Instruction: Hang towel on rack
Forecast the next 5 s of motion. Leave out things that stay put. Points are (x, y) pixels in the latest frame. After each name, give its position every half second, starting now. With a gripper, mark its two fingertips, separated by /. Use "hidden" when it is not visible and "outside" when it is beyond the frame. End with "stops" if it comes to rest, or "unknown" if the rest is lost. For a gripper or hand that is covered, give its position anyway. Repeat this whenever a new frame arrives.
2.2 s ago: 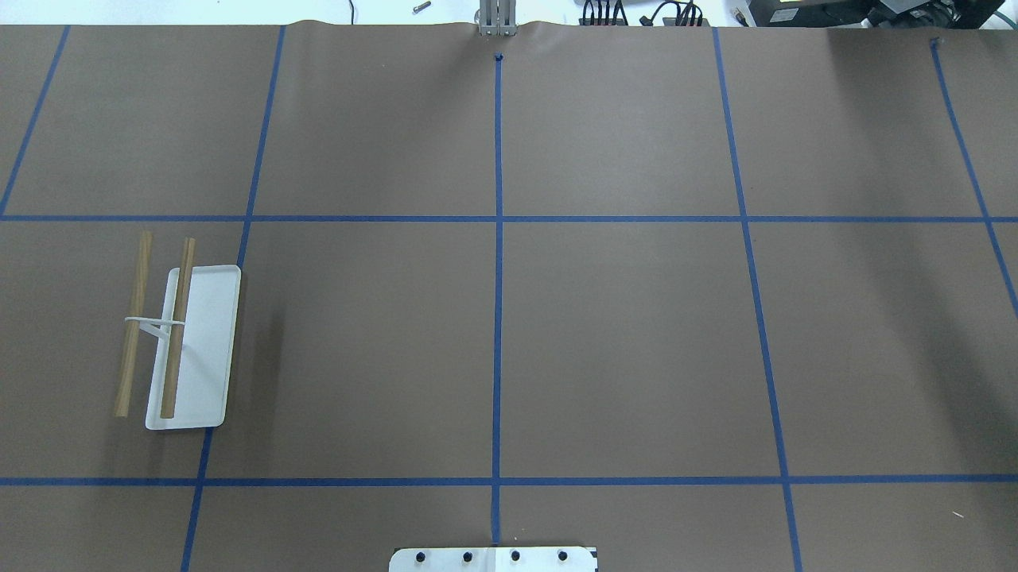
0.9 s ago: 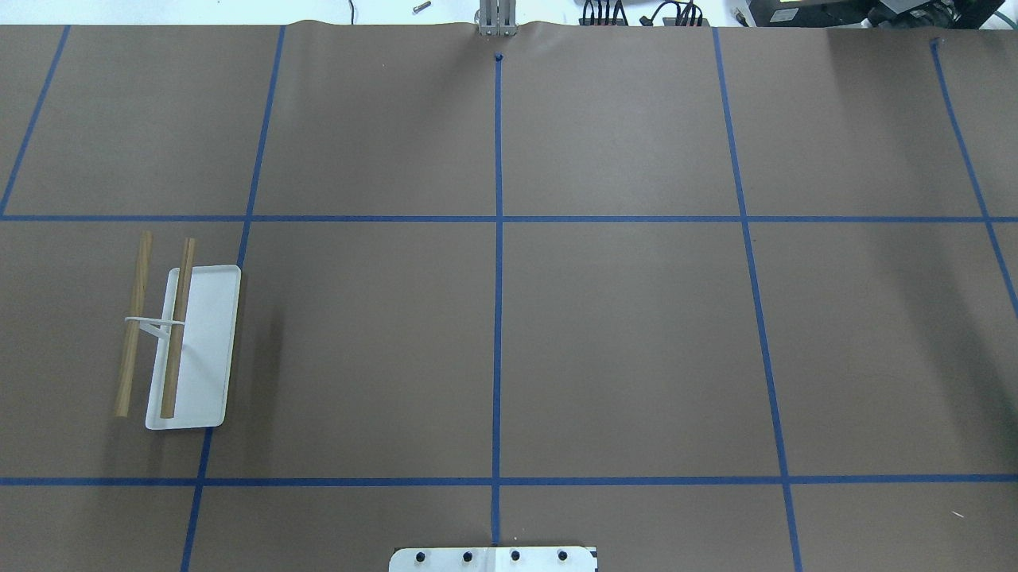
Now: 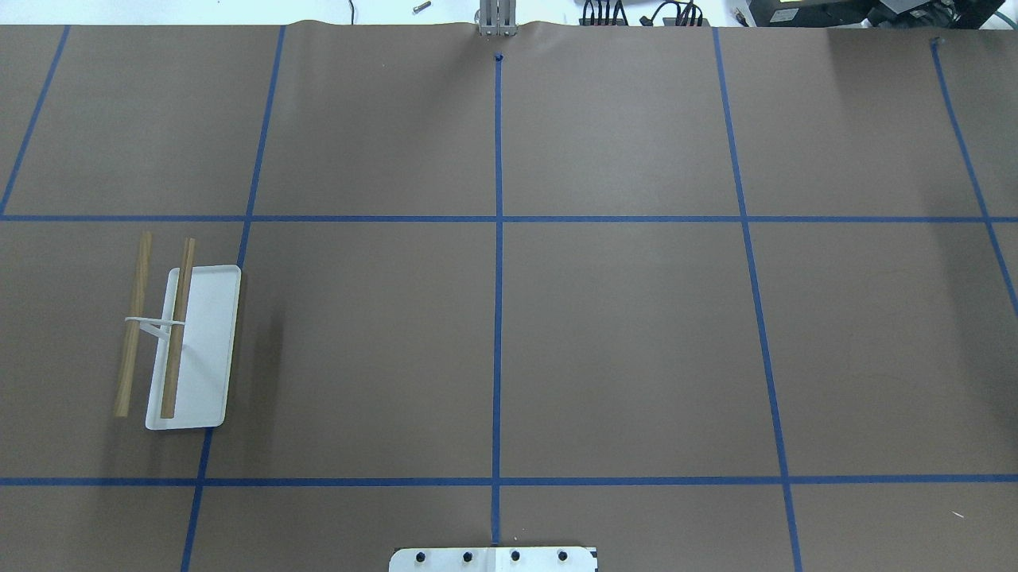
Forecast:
blue towel: hidden hidden hidden hidden hidden hidden (1014, 123) (907, 130) (777, 154) (679, 178) (592, 197)
robot's left gripper: outside outside outside outside outside outside outside outside/(35, 165) (134, 113)/(191, 93) (242, 102)/(297, 81) (318, 132)/(370, 118)
robot's right gripper: outside outside outside outside outside outside outside (959, 96)/(961, 96) (796, 124)/(798, 125) (683, 150)/(685, 151) (604, 164)/(606, 166)

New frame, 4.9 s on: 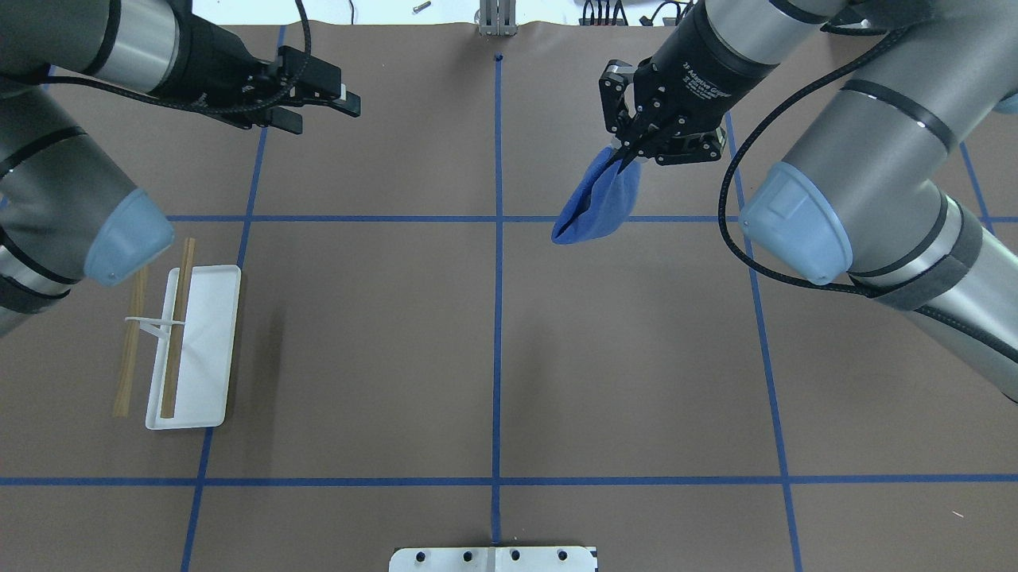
blue towel: (598, 199) (557, 190) (509, 177) (497, 176) (492, 178) (489, 181) (487, 183) (453, 211) (380, 235) (302, 251) (210, 274)
robot's left gripper: (307, 126)/(360, 110) (372, 165)/(424, 152) (400, 183)/(451, 173) (417, 189)/(464, 180) (426, 190)/(464, 182) (438, 188)/(460, 183) (451, 185)/(452, 185) (450, 184)/(450, 184) (417, 179)/(417, 179) (296, 213)/(297, 213) (177, 241)/(178, 241)
robot's right gripper: (612, 165)/(614, 166) (568, 155)/(570, 157) (519, 140)/(521, 141) (497, 135)/(499, 136) (493, 134)/(495, 136) (489, 140)/(491, 142) (484, 144)/(486, 146) (472, 131)/(498, 152) (469, 98)/(536, 155) (489, 103)/(554, 158) (521, 104)/(582, 157)

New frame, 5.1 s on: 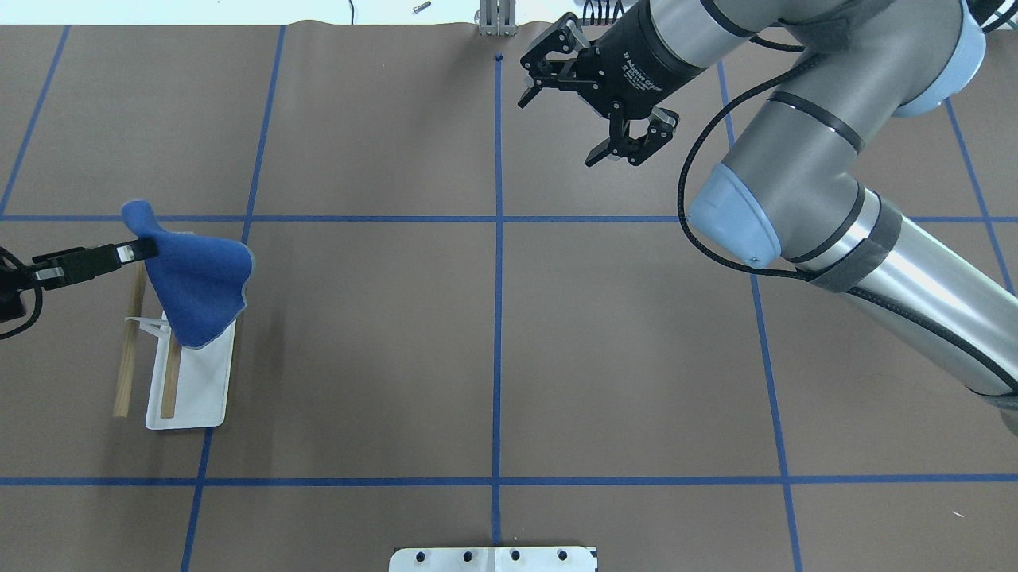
blue towel: (196, 278) (184, 271) (172, 264) (157, 265) (143, 271) (157, 271) (181, 268) stops
robot's left gripper: (168, 244)/(168, 244) (149, 233)/(149, 233) (120, 225)/(120, 225) (91, 237)/(91, 237) (77, 242)/(77, 242) (78, 240)/(78, 240) (75, 236)/(75, 236) (84, 207)/(93, 204) (48, 114)/(78, 99) outside/(20, 58) outside
robot's right gripper: (524, 105)/(585, 158) (533, 106)/(593, 159) (536, 102)/(596, 155) (541, 100)/(600, 153) (545, 97)/(604, 150) (550, 97)/(608, 150) (556, 98)/(613, 151) (614, 73)/(671, 126) (750, 50)/(806, 91) (892, 58)/(951, 81) outside

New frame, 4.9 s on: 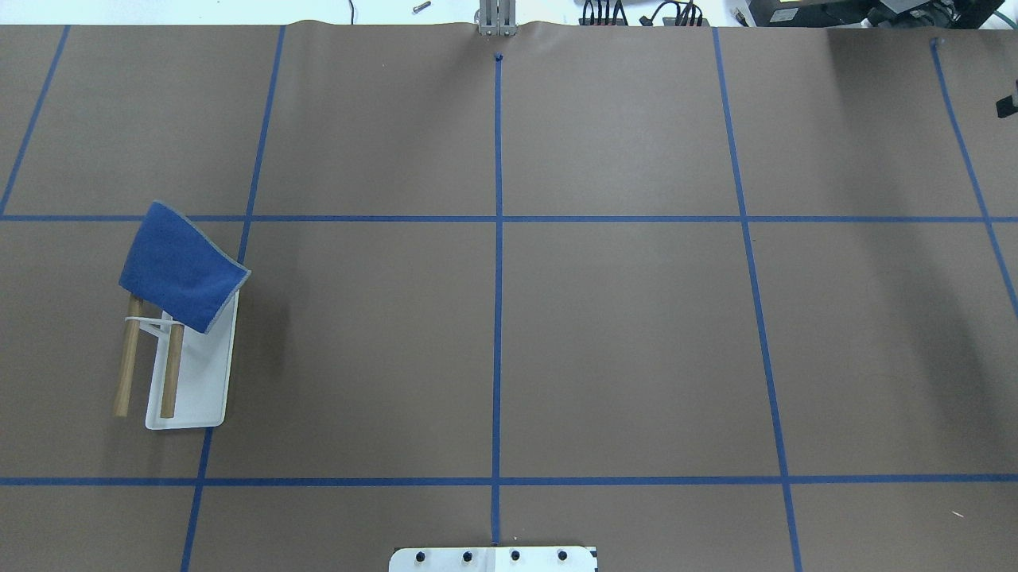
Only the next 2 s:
robot's right gripper: (1005, 111)/outside outside outside outside outside

